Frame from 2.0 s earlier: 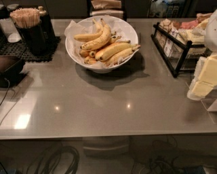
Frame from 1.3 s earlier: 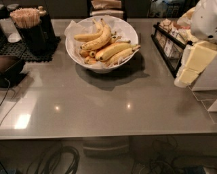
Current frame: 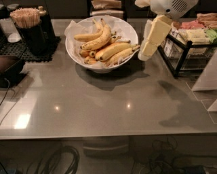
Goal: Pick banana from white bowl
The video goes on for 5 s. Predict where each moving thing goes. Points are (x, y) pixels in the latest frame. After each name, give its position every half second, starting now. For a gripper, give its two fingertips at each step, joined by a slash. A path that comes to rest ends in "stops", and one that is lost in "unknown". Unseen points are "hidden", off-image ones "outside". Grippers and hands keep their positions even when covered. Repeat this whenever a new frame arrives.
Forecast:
robot gripper: (142, 58)/(137, 3) (136, 50)/(130, 1) (126, 41)/(119, 0) (120, 37)/(114, 3) (110, 40)/(103, 9) (100, 46)/(90, 14) (94, 48)/(85, 19) (95, 51)/(88, 25) (95, 51)/(91, 35) (95, 53)/(91, 35) (94, 54)/(90, 36)

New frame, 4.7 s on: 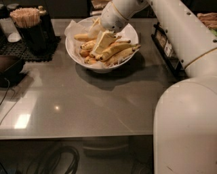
spotted yellow banana: (100, 38) (100, 38) (100, 38) (100, 39) (100, 39) (101, 39) (102, 38) (105, 36) (110, 33) (121, 35) (129, 36)
robot gripper: (95, 54)/(91, 36) (94, 54)/(90, 37) (93, 54)/(88, 37) (93, 54)/(88, 39) (93, 54)/(90, 40) (93, 54)/(91, 42) (94, 52)/(93, 39) (98, 47)/(97, 33) (103, 40)/(102, 24) (115, 38)/(113, 29) (123, 38)/(122, 29)

